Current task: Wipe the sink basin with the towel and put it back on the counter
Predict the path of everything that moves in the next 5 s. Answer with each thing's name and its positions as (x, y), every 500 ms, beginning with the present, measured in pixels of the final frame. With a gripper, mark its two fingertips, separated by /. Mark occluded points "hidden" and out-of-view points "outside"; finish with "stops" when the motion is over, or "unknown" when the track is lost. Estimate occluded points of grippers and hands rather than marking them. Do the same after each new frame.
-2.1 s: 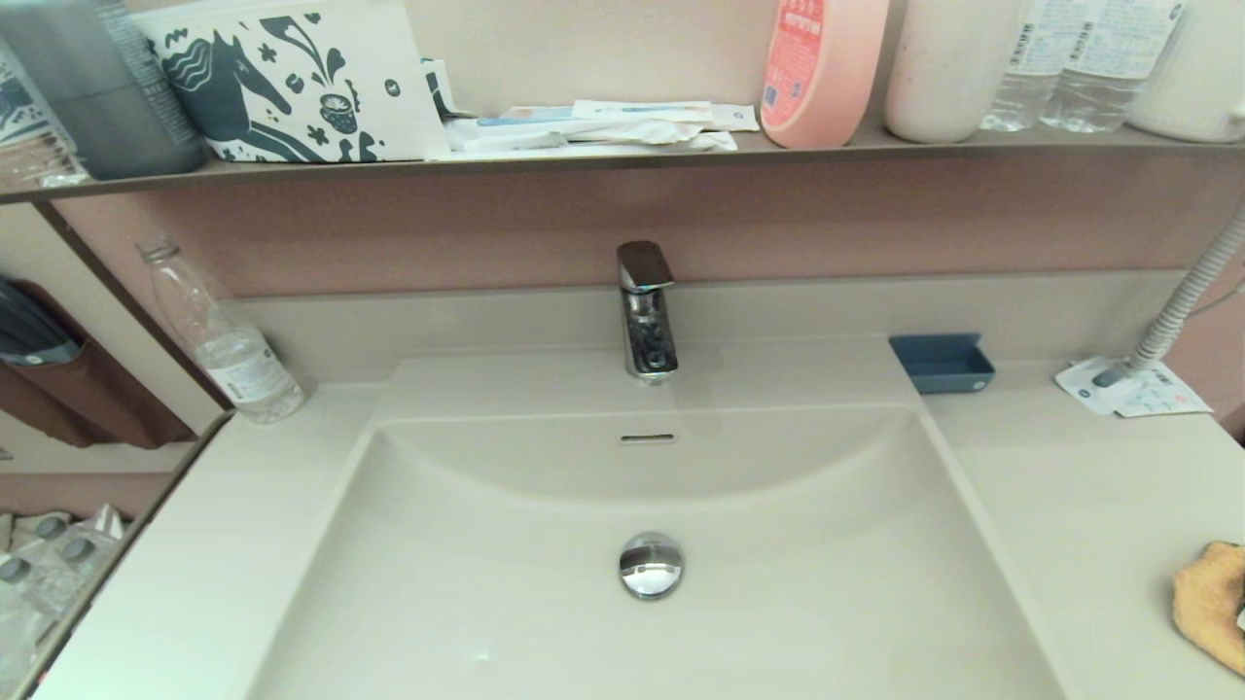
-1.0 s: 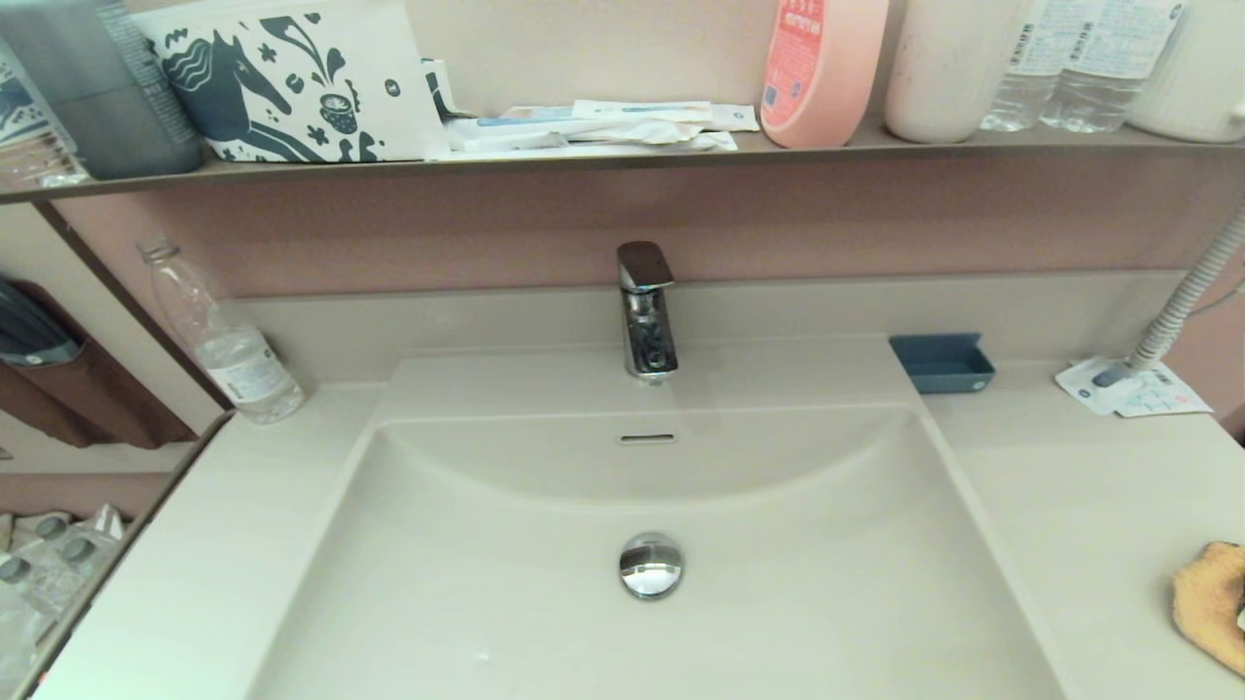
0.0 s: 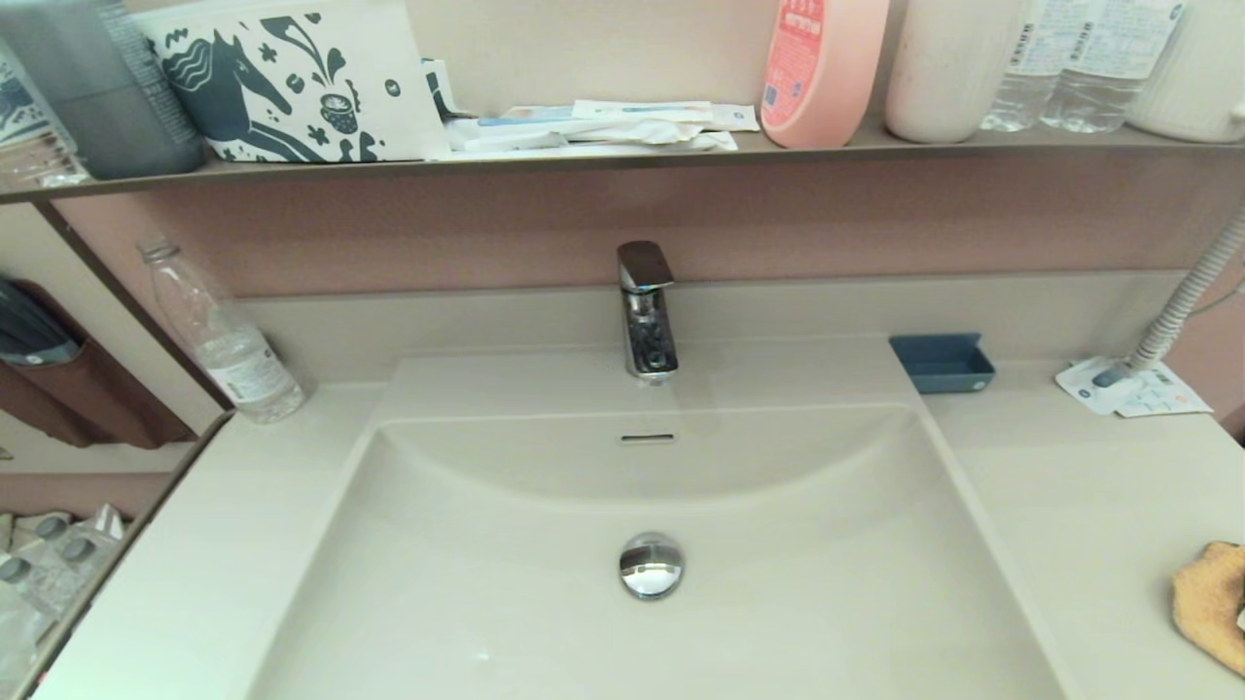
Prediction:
robot's left gripper: outside (66, 613)/(68, 613) (246, 427)/(248, 427) (442, 375)/(444, 375) (562, 332)/(564, 333) (648, 308)/(650, 308) (680, 299)/(682, 299) (672, 273)/(674, 273) (663, 250)/(665, 251) (653, 251)/(655, 251) (638, 219)/(640, 219)

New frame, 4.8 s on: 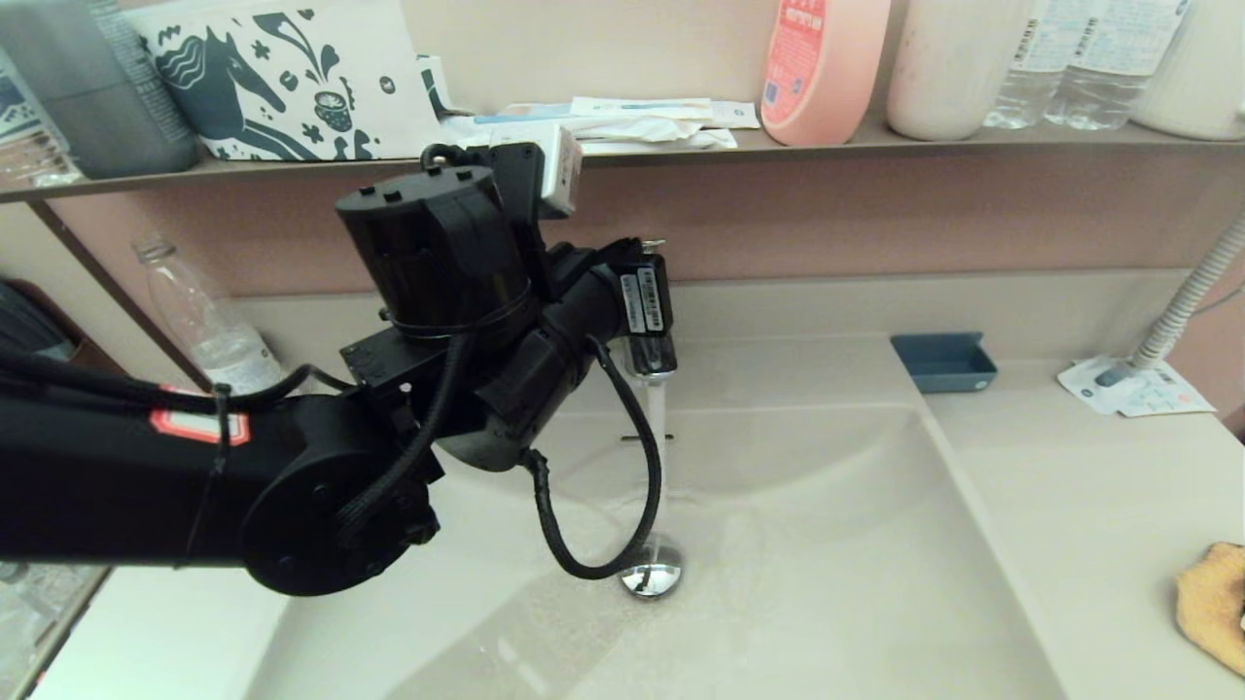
robot's left gripper: (643, 242)/(645, 242) (643, 195)/(645, 195) (658, 212)/(660, 212) (674, 267)/(676, 267) (663, 261)/(666, 262) (500, 290)/(502, 290) (256, 308)/(258, 308) outside outside outside outside

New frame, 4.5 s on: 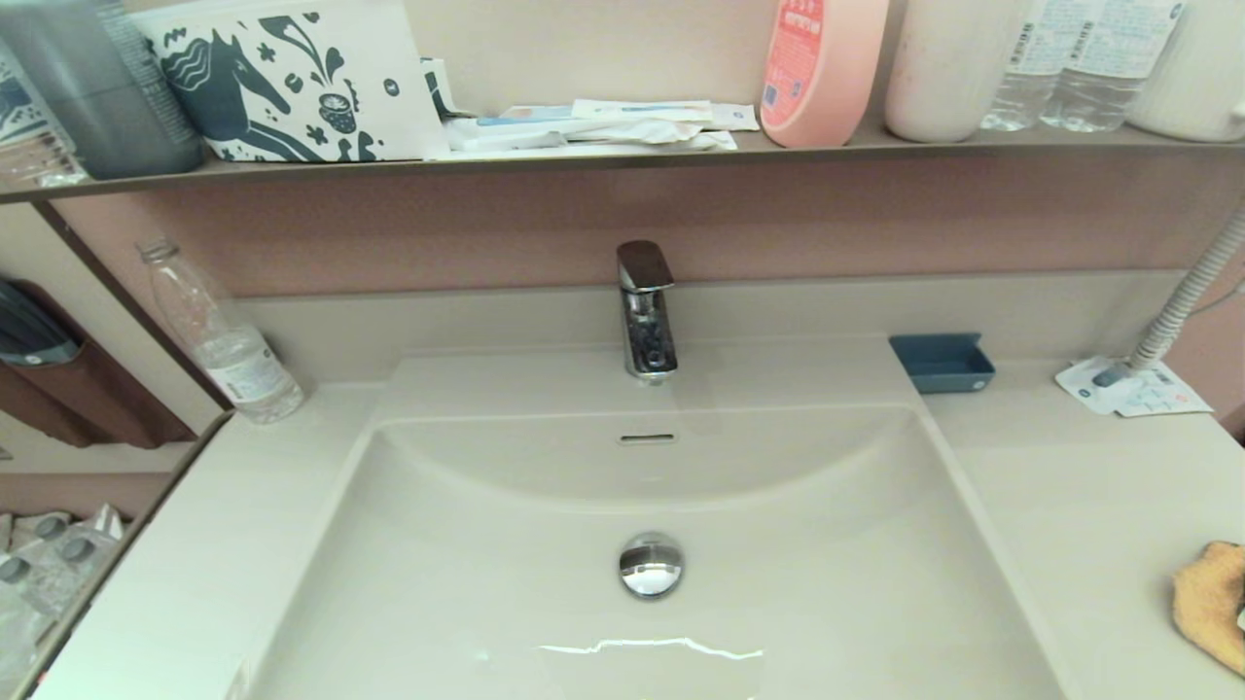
robot's right gripper: outside outside outside outside outside outside outside outside outside outside (1213, 582)/outside

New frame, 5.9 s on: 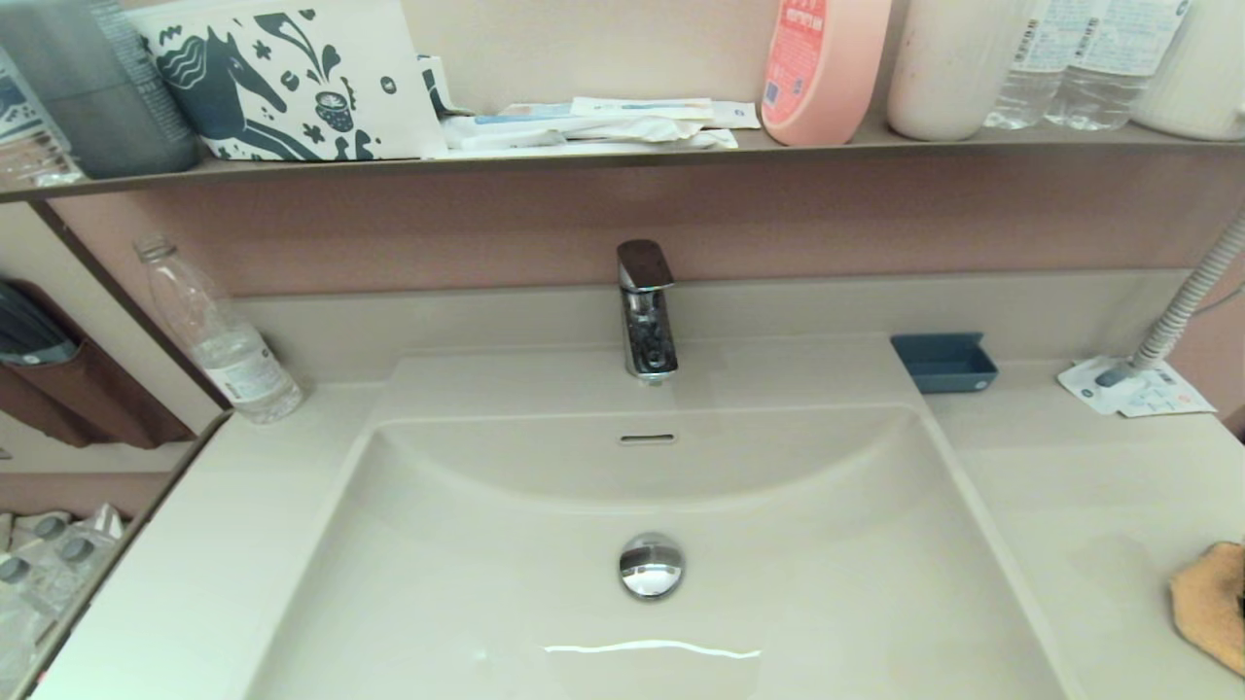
orange and dark grey towel: (1220, 609) (1215, 609) (1211, 604) (1198, 599) (1155, 521) (1074, 519) (916, 598) (832, 647) (817, 663) (767, 673) (703, 676)
robot's right gripper: outside outside outside outside outside (1185, 339)/(1187, 342) (910, 517)/(914, 518) (871, 616)/(875, 616) (840, 644)/(845, 644) (781, 662)/(784, 662) (714, 682)/(718, 681)

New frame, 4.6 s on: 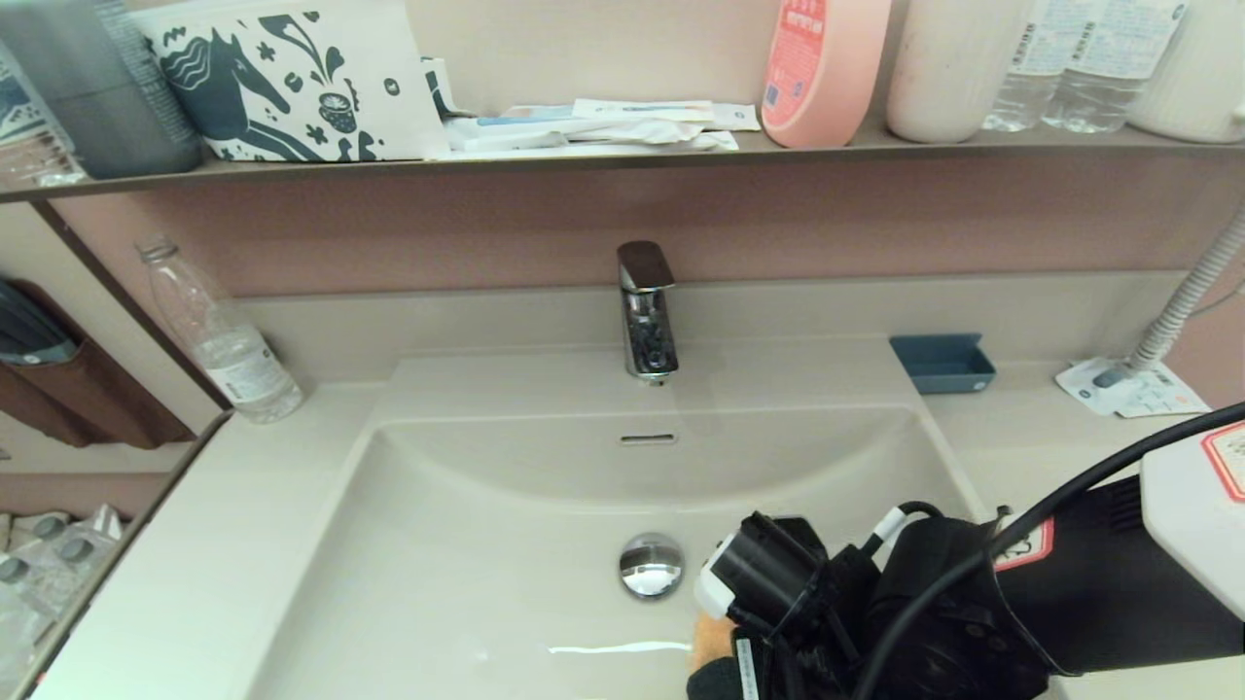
orange and dark grey towel: (755, 675) (688, 677) (588, 677) (535, 633) (529, 568) (588, 539) (652, 521) (719, 534) (730, 593) (686, 666) (630, 651)
robot's right gripper: (767, 674)/(771, 674) (696, 678)/(699, 678) (608, 687)/(612, 686) (558, 647)/(561, 646) (581, 566)/(584, 566) (646, 547)/(649, 547) (712, 549)/(715, 548) (784, 576)/(788, 575) (795, 647)/(798, 646) outside outside

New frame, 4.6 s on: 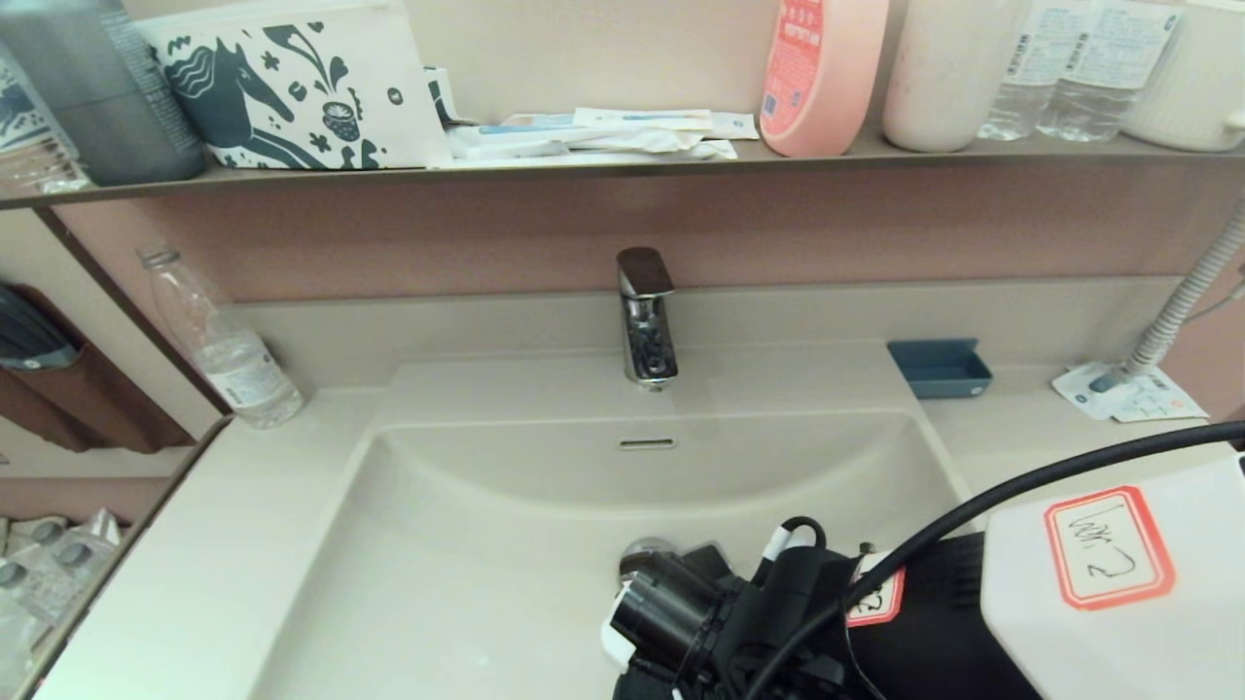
orange and dark grey towel: (675, 681) (619, 643) (562, 606) (535, 567) (627, 539) (742, 550) (842, 611) (946, 642) (1040, 613) (1115, 530) (1143, 493)
robot's right gripper: outside outside (569, 640)/(573, 639) (607, 578)/(610, 577) (694, 555)/(697, 555) (817, 595)/(820, 594) (943, 681)/(947, 679) (1051, 677)/(1056, 676) (1156, 553)/(1161, 553) outside outside

